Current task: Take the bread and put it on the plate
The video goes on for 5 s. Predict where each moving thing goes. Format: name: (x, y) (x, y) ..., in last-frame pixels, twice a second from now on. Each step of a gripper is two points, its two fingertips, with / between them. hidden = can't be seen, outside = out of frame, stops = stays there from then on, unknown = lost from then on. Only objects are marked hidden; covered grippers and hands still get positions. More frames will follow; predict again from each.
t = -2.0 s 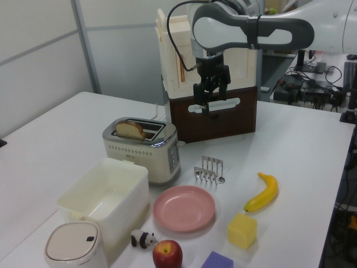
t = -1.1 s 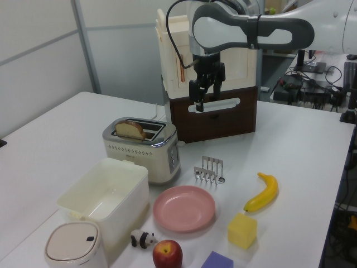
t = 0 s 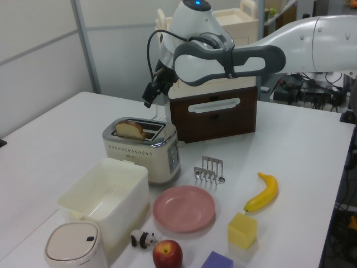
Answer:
slice of bread: (132, 141) (132, 141) (132, 141) (132, 141) (132, 141) (132, 141) (132, 140) (133, 140) (136, 129) (144, 113) (164, 105)
gripper: (164, 94)/(148, 106) (156, 102)/(142, 116) (152, 104)/(138, 118) (148, 116)/(135, 132) (146, 120)/(133, 135) (142, 119)/(130, 134) (137, 126)/(134, 130) (137, 127)/(135, 129) (140, 116)/(139, 118) (151, 101)/(150, 102) (165, 88)/(163, 89)

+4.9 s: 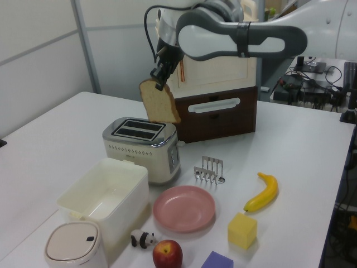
slice of bread: (160, 103) (186, 118) (194, 142) (198, 154) (196, 166) (193, 172) (191, 176) (190, 173) stops
gripper: (162, 87)/(160, 88) (185, 101)/(183, 103) (188, 124)/(187, 126) (192, 137)/(191, 139) (189, 149)/(188, 151) (186, 157)/(185, 159) (184, 160)/(183, 162) (185, 161)/(184, 163) (181, 155)/(180, 157) (182, 157)/(181, 159) (180, 163)/(179, 165)

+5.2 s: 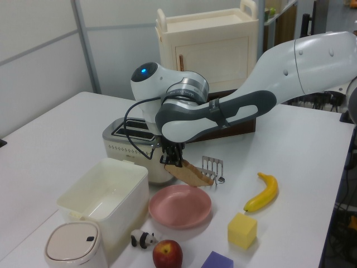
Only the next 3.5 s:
slice of bread: (189, 173) (187, 175) (180, 196) (177, 209) stops
gripper: (180, 163)/(179, 165) (180, 161)/(176, 170) (182, 152)/(171, 174) (173, 146)/(161, 168) (185, 129)/(170, 149) (222, 87)/(202, 101) (229, 84)/(208, 96) (227, 84)/(208, 96)

